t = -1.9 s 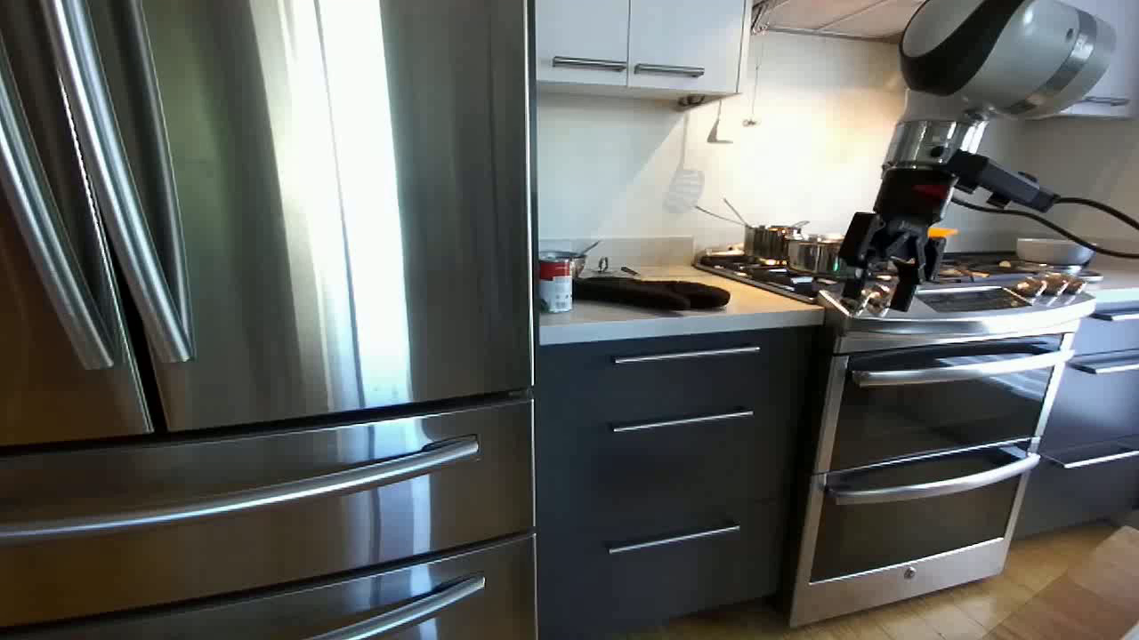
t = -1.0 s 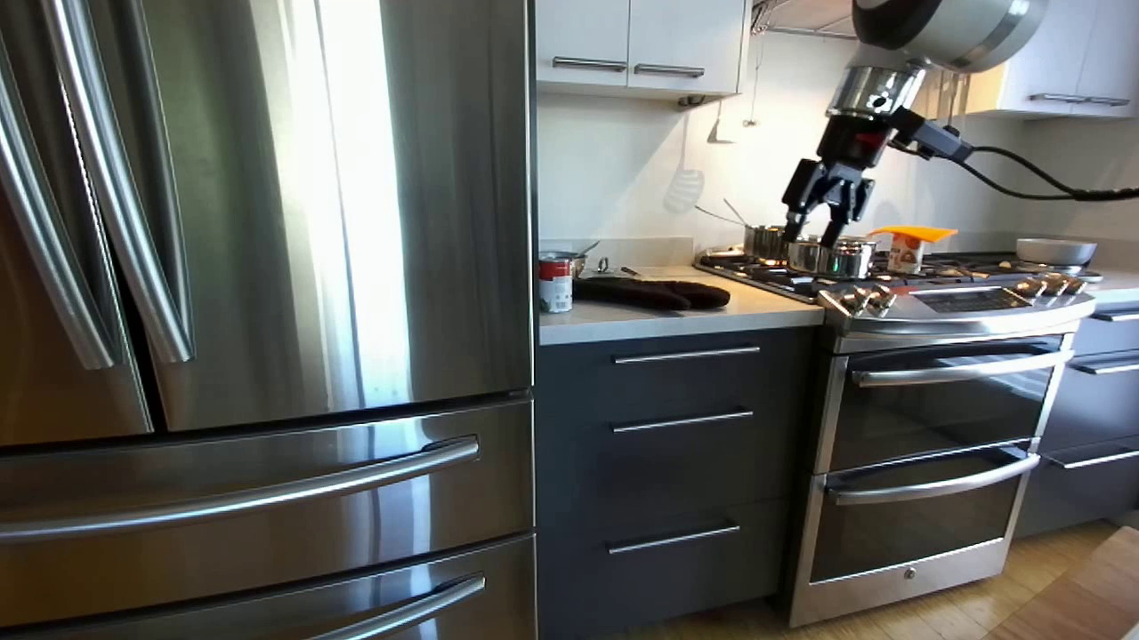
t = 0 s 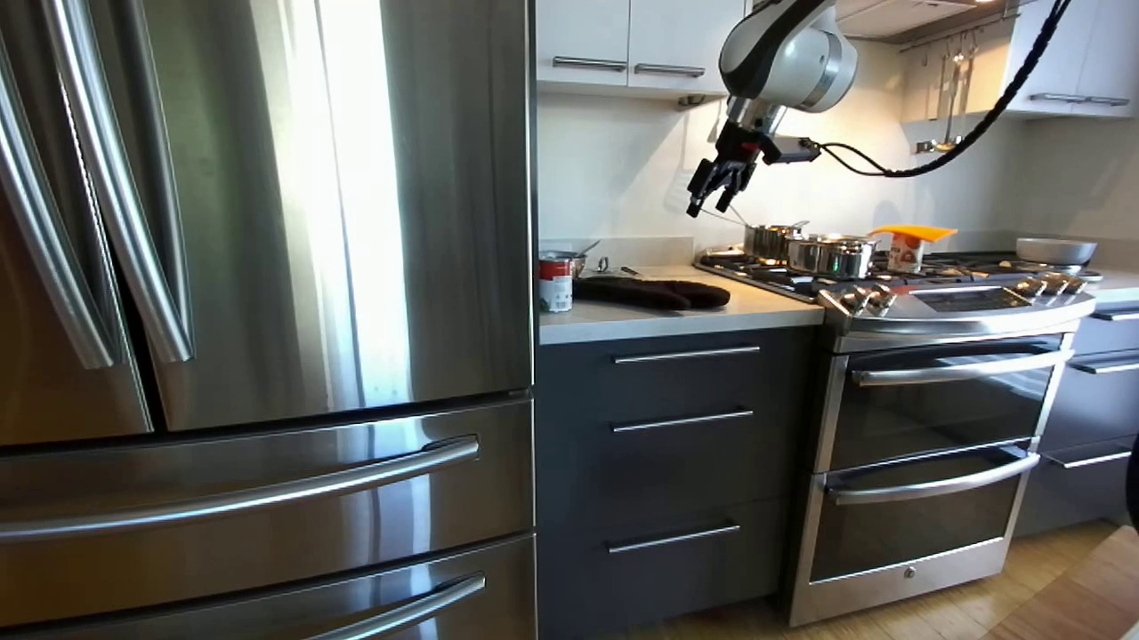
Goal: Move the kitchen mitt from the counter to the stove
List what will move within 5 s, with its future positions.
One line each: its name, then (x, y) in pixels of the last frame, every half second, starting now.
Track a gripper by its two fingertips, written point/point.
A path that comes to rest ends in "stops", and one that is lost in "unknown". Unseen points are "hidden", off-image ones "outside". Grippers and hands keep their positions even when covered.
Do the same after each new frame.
black oven mitt: (651, 293) (651, 293) (651, 293) (651, 293) (651, 293) (651, 293) (651, 292) (665, 274) (708, 228) (799, 198) (908, 194)
gripper: (719, 211)/(693, 217) (717, 208)/(690, 213) (696, 247)/(668, 254) (686, 282)/(658, 289) (689, 297)/(660, 301) (683, 300)/(653, 303) (675, 306)/(662, 307) (685, 280)/(677, 280) (730, 227)/(721, 227) (811, 199)/(802, 197) (932, 194)/(921, 191)

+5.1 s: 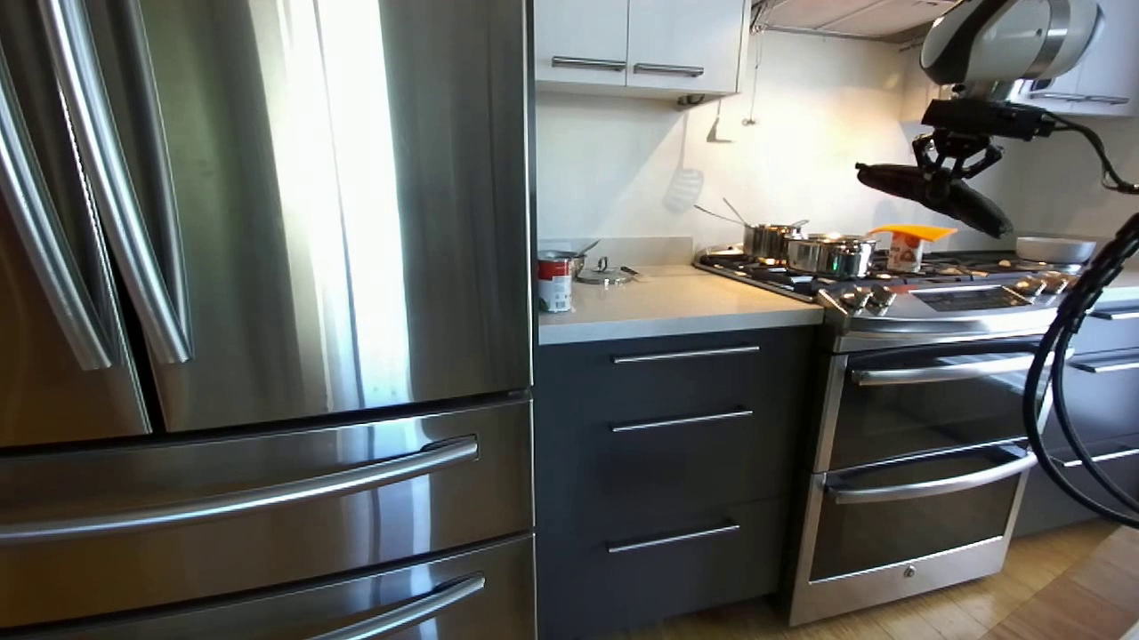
black oven mitt: (938, 194) (942, 207) (947, 220) (948, 236) (927, 246) (903, 243) (892, 240) (889, 249) (886, 258) stops
gripper: (941, 194)/(930, 192) (932, 196)/(921, 194) (939, 211)/(929, 209) (935, 225)/(927, 223) (912, 234)/(907, 231) (872, 220)/(871, 216) (862, 221)/(862, 216) (848, 230)/(847, 225) (842, 239)/(839, 225) (843, 242)/(835, 216) (847, 241)/(834, 216)

